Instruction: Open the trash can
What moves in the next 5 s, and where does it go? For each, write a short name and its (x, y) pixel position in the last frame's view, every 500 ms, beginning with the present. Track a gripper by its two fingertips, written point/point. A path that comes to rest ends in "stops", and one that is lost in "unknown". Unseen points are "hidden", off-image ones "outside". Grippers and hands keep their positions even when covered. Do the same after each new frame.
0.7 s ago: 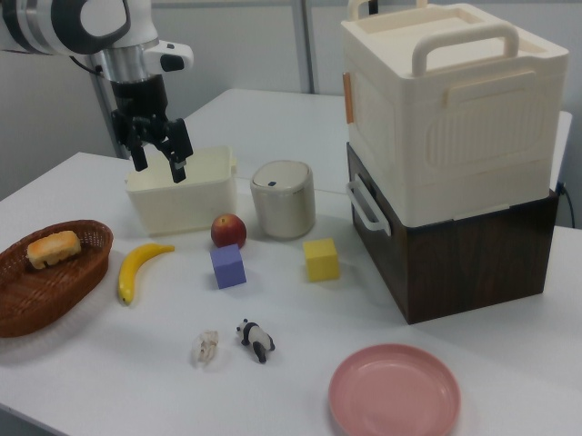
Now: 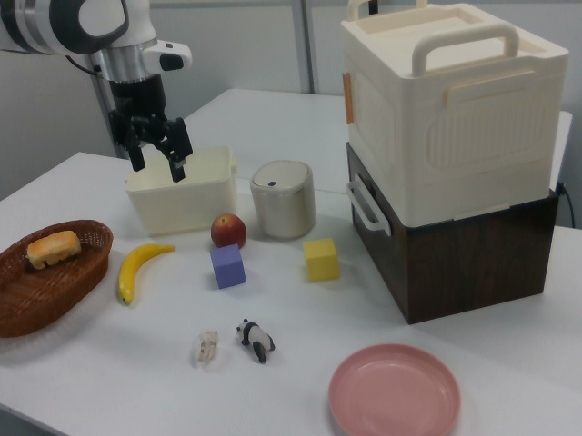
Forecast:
gripper: (181, 180)/(145, 171) (181, 180)/(144, 171) (177, 185)/(141, 176) (173, 189)/(137, 180) (173, 189)/(137, 180) (173, 189)/(137, 180) (167, 189)/(152, 185) (185, 168)/(185, 167) (243, 152)/(243, 152) (274, 154)/(274, 154) (279, 168)/(279, 168)

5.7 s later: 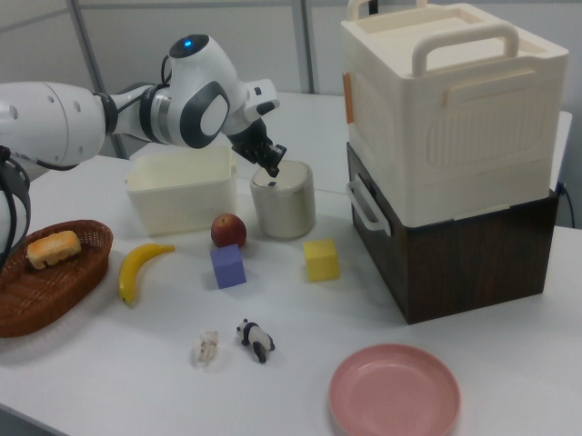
small beige trash can: (283, 199) (283, 199) (283, 199) (283, 199) (283, 199) (283, 194) (284, 187) stops
gripper: (278, 175)/(278, 174) (280, 177)/(280, 177) (277, 178)/(277, 178) (278, 182)/(278, 182) (278, 183)/(278, 183) (279, 180)/(278, 180) (272, 124)/(272, 123) (233, 141)/(232, 141) (187, 170)/(179, 167) (195, 170)/(162, 159) (198, 169)/(162, 159)

